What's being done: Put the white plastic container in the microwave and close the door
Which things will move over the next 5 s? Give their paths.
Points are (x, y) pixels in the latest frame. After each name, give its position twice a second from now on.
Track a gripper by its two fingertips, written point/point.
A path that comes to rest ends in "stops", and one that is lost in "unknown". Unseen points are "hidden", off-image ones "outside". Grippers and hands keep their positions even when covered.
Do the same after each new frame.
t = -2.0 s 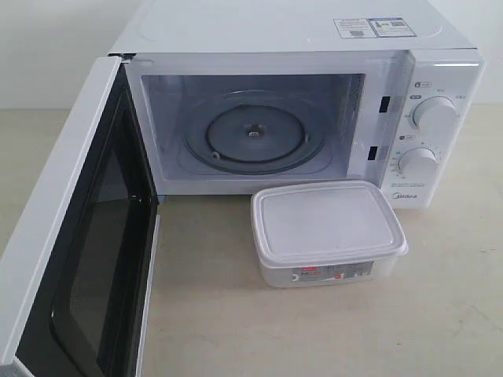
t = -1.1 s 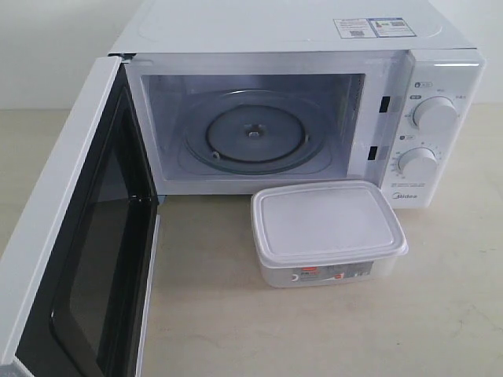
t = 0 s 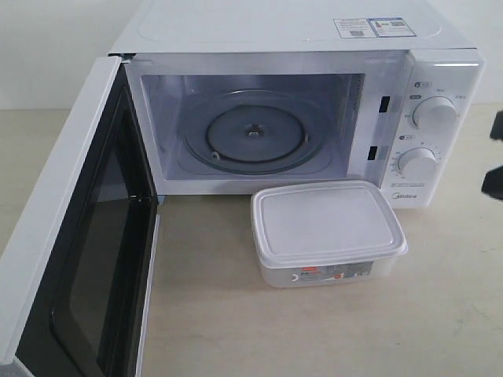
white plastic container: (329, 233) (329, 233) (329, 233) (327, 230) (316, 225) (297, 232) (276, 261) (274, 309) (279, 315) (278, 314) (271, 308)
robot's right gripper: (489, 179)/(489, 179) (441, 212)/(441, 212) (349, 236)/(355, 276) (330, 233)/(334, 270) (322, 247)/(322, 251) (308, 247)/(309, 250) (308, 278)/(309, 281) (310, 306)/(310, 306) (283, 367)/outside (314, 331)/(331, 370) (301, 312)/(318, 351)

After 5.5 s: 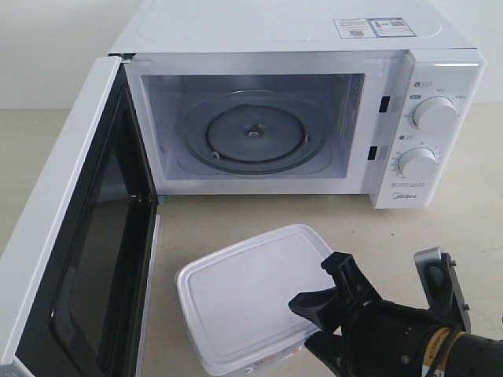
white plastic container: (264, 302) (249, 288) (241, 277) (241, 279) (243, 285) (242, 280) (241, 270) (244, 270) (257, 278) (261, 280) (261, 279)
robot's right gripper: (293, 301)/(309, 338) (284, 297)/(287, 304) (278, 286)/(279, 288) (305, 281)/(305, 281) (256, 318)/(271, 350) (244, 287)/(257, 332) (261, 276)/(262, 279) (269, 281)/(270, 283) (280, 243)/(280, 243) (281, 274)/(294, 288) (279, 283)/(310, 330)

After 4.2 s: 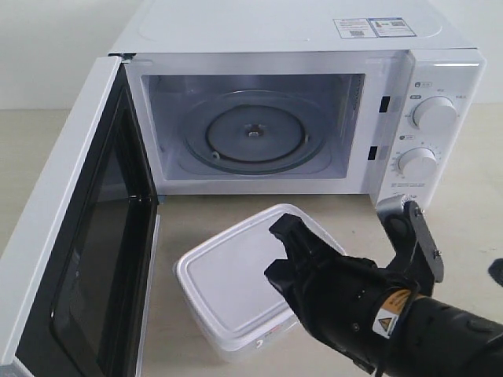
white plastic container: (261, 281) (261, 280) (261, 278) (261, 276) (256, 263) (256, 241) (266, 197) (251, 171) (252, 143) (254, 130) (261, 132)
robot's right gripper: (272, 267)/(272, 267) (279, 278)/(314, 323) (277, 287)/(297, 318) (291, 290)/(296, 298) (288, 283)/(291, 287) (290, 248)/(292, 251) (298, 219)/(300, 222) (278, 186)/(279, 189) (267, 154)/(267, 157) (262, 141)/(262, 144) (272, 135)/(274, 144)

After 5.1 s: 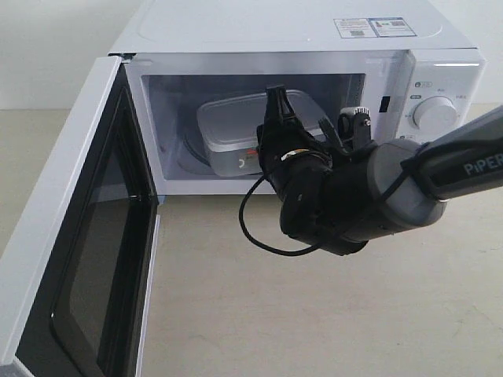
white plastic container: (263, 133) (253, 132) (252, 132) (251, 132) (252, 128) (252, 123) stops
robot's right gripper: (270, 123)/(274, 145) (238, 105)/(250, 135) (258, 189)/(262, 190) (246, 162)/(246, 162) (244, 143)/(244, 143) (253, 174)/(253, 174) (247, 278)/(247, 278) outside (323, 309)/(323, 309) outside outside

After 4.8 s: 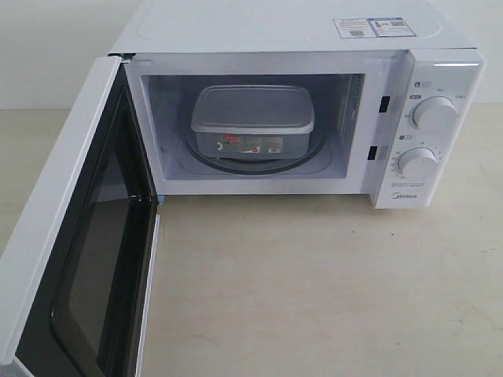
white microwave door: (89, 243) (89, 243) (89, 243) (89, 243) (89, 243) (89, 243) (89, 243) (89, 243) (108, 247) (226, 220) (253, 189)
robot's left gripper: outside outside outside outside outside outside outside outside (76, 192)/(78, 192) (142, 154)/(144, 155) (125, 142)/(127, 143)

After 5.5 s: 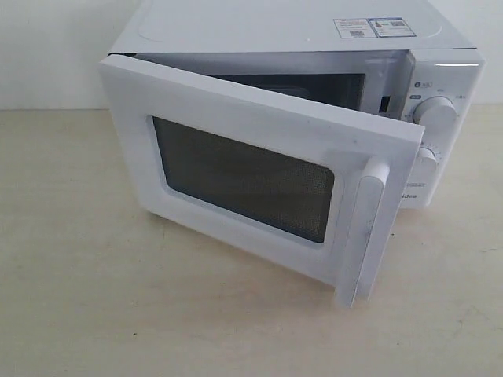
white microwave door: (258, 176) (259, 175) (259, 175) (260, 168) (261, 161) (260, 147) (257, 139) (257, 139) (255, 136) stops
robot's right gripper: outside outside outside (435, 103)/(436, 103) (404, 142)/(404, 142) (429, 105)/(429, 105) (376, 68)/(376, 68) (347, 114)/(347, 114) (354, 78)/(354, 78) (341, 61)/(341, 61) (365, 54)/(365, 54)

